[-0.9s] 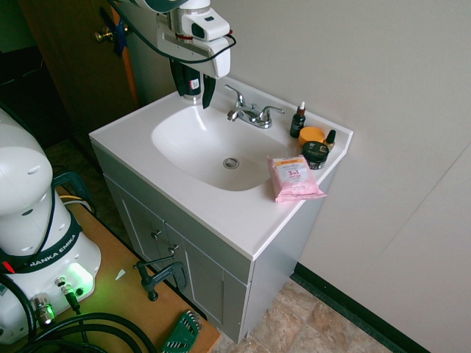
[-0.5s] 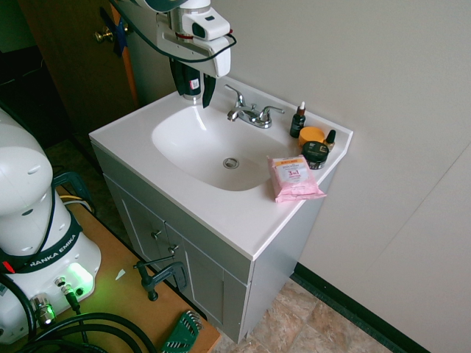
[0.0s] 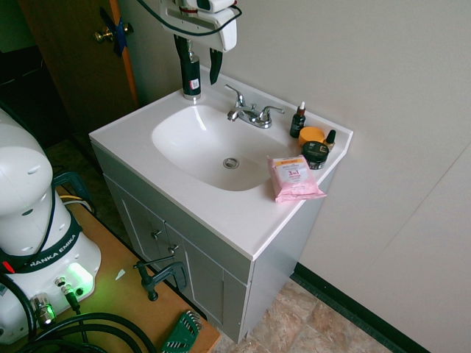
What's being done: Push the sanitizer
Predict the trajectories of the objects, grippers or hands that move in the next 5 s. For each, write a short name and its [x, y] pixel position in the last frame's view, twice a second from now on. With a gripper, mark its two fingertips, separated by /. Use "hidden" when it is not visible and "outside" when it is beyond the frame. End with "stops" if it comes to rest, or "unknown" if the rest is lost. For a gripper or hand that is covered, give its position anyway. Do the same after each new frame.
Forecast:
gripper: [215, 80]/[191, 70] [216, 42]/[192, 36] [204, 26]/[181, 21] [197, 25]/[183, 22] [190, 32]/[186, 31] [191, 36]/[191, 36] [191, 36]/[191, 36] [190, 38]/[190, 38] [189, 42]/[189, 42] [193, 30]/[193, 30] [214, 52]/[214, 52]

